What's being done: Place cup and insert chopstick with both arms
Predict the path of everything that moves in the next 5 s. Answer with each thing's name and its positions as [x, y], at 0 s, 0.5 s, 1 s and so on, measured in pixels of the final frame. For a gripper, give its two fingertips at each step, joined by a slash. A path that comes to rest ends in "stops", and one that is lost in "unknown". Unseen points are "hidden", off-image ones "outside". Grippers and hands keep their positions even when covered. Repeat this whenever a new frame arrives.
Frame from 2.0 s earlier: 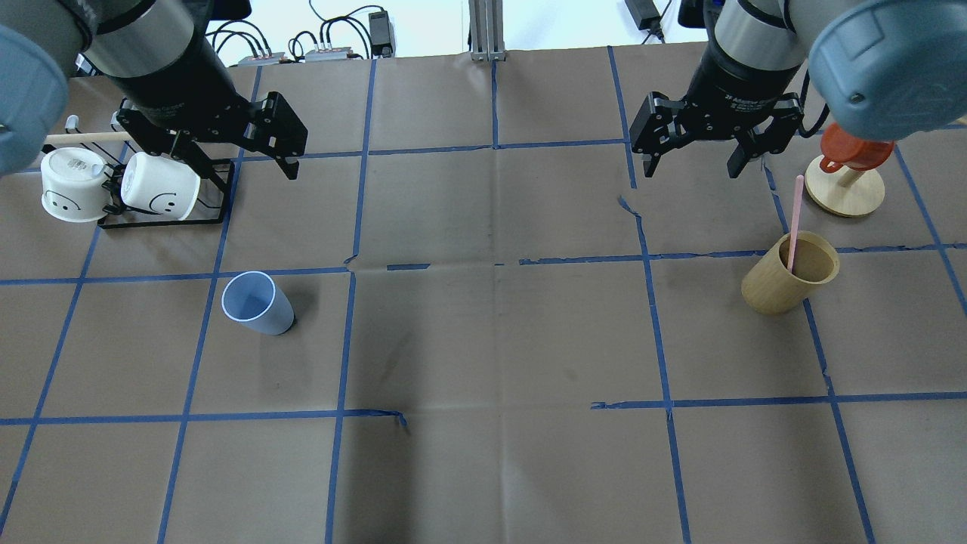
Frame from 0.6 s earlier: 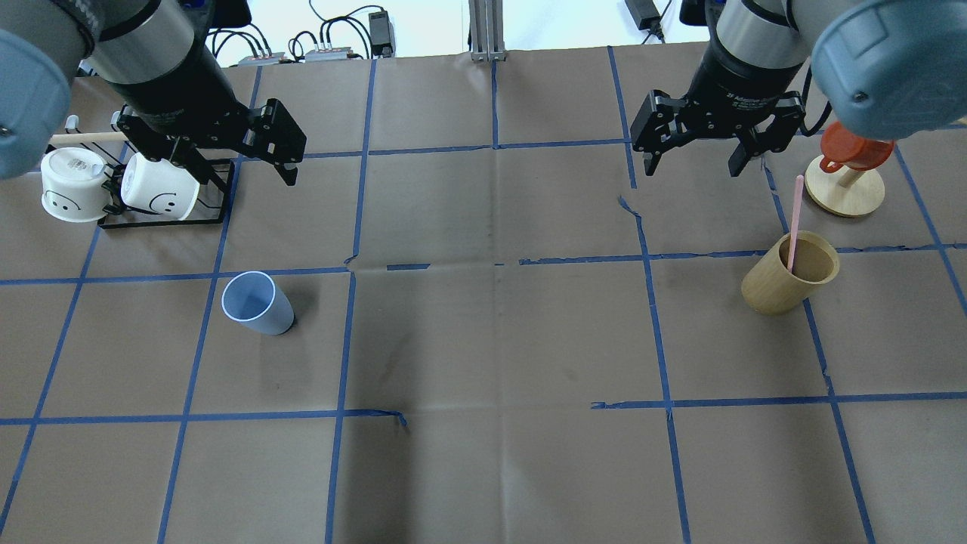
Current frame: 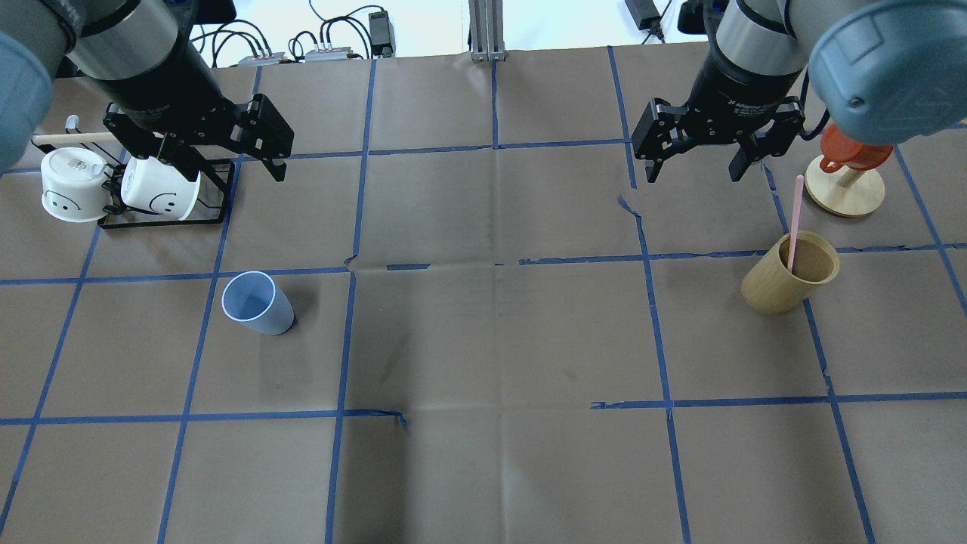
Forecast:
light blue cup: [258, 302] [258, 302] [258, 302] [258, 302] [258, 302] [258, 302] [259, 301] [260, 296] [280, 272] [380, 237] [468, 236]
robot's left gripper: [201, 175]/[280, 174] [198, 174]/[278, 173] [199, 180]/[277, 179] [176, 218]/[246, 212] [195, 252]/[257, 248] [200, 289]/[257, 284] [204, 298]/[255, 292] [232, 299]/[239, 298] [248, 276]/[251, 275] [347, 240]/[350, 239] [458, 246]/[460, 245]
robot's right gripper: [653, 176]/[729, 175] [686, 177]/[752, 154] [770, 177]/[830, 151] [785, 173]/[848, 155] [773, 181]/[836, 169] [772, 195]/[831, 184] [775, 198]/[826, 189] [786, 198]/[810, 194] [786, 198]/[807, 194] [795, 197]/[800, 196] [804, 181]/[810, 180]

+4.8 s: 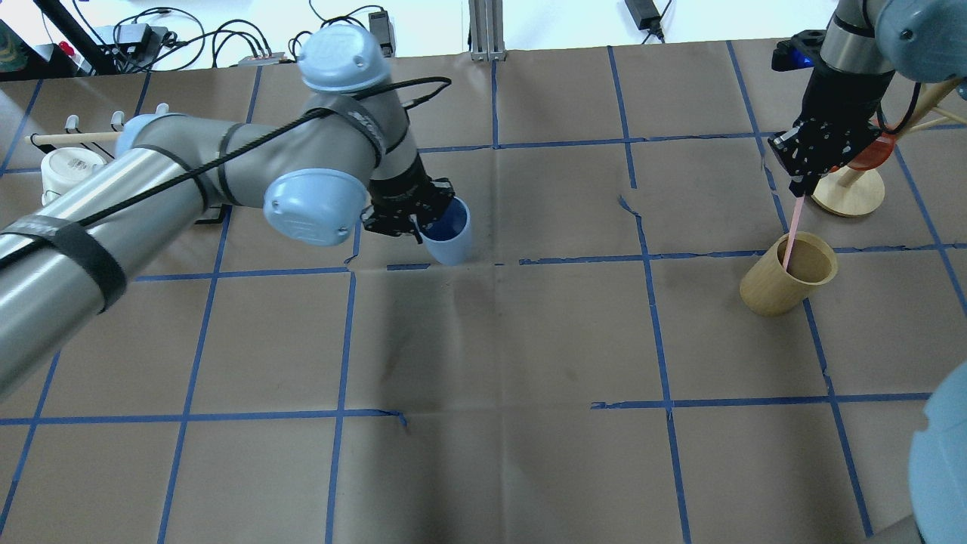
light blue cup: [444, 231] [495, 242] [502, 248] stops
pink chopstick: [792, 233] [813, 207] [832, 141] [751, 110] [614, 119] [544, 141] [517, 167] [509, 190] [516, 207] stops
robot's left gripper: [418, 237]/[421, 236] [476, 250]/[479, 249] [471, 249]/[491, 240] [426, 197]/[486, 175] [317, 145]/[392, 138] [254, 147]/[332, 147] [242, 177]/[321, 175] [238, 178]/[318, 176] [239, 180]/[318, 178] [237, 188]/[317, 186] [233, 203]/[314, 199]
robot's right gripper: [797, 192]/[803, 191] [820, 156]/[827, 154] [850, 76]/[857, 75] [774, 40]/[782, 39] [627, 57]/[635, 57] [542, 92]/[550, 93] [522, 119]/[529, 119] [516, 144]/[523, 145] [503, 142]/[539, 148] [529, 124]/[598, 130] [630, 146]/[706, 150]

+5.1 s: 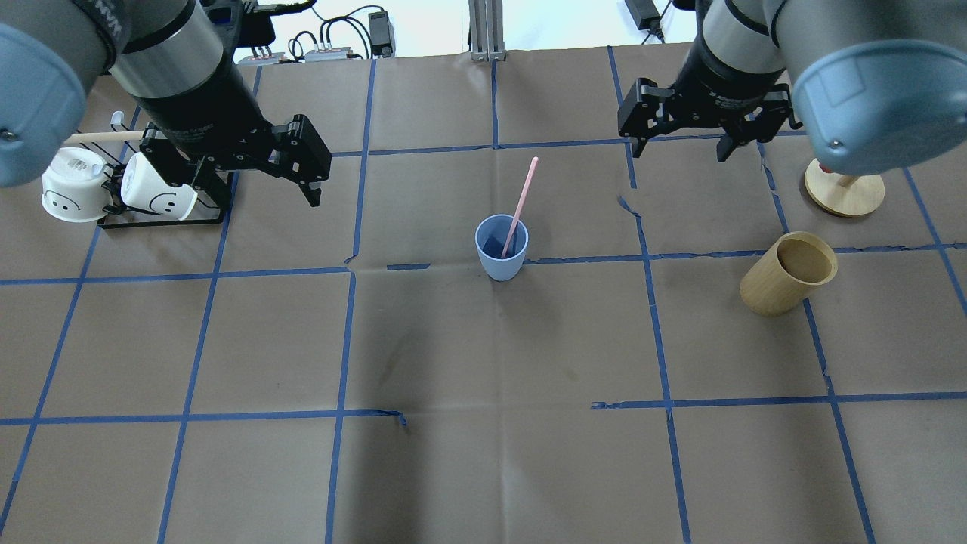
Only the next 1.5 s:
robot's right gripper: [639, 152]/[716, 156] [660, 189]/[740, 191] [654, 206]/[733, 209] [654, 206]/[734, 210]

